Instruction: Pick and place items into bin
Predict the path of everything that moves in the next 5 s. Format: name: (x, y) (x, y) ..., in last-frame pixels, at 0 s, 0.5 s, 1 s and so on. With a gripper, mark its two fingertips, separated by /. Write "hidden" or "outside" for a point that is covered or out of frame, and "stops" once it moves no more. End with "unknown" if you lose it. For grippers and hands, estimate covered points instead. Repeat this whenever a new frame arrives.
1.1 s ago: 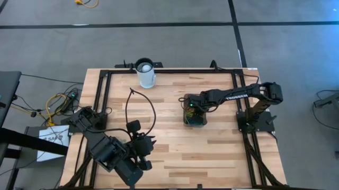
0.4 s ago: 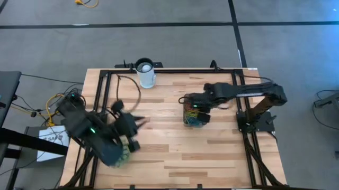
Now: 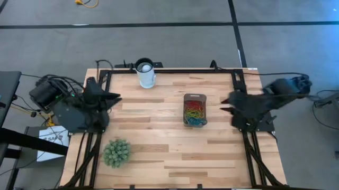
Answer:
robot's left gripper: (122, 97)/(123, 100) (134, 121)/(134, 123) (142, 119)/(141, 121) (123, 117)/(122, 120) (123, 119)/(121, 122) (127, 122)/(126, 124) (131, 125)/(130, 127) stops
robot's right gripper: (218, 109)/(219, 104) (222, 135)/(221, 130) (230, 138)/(228, 133) (229, 128)/(227, 124) (232, 135)/(230, 130) (227, 138)/(225, 134) (216, 123)/(215, 119) stops

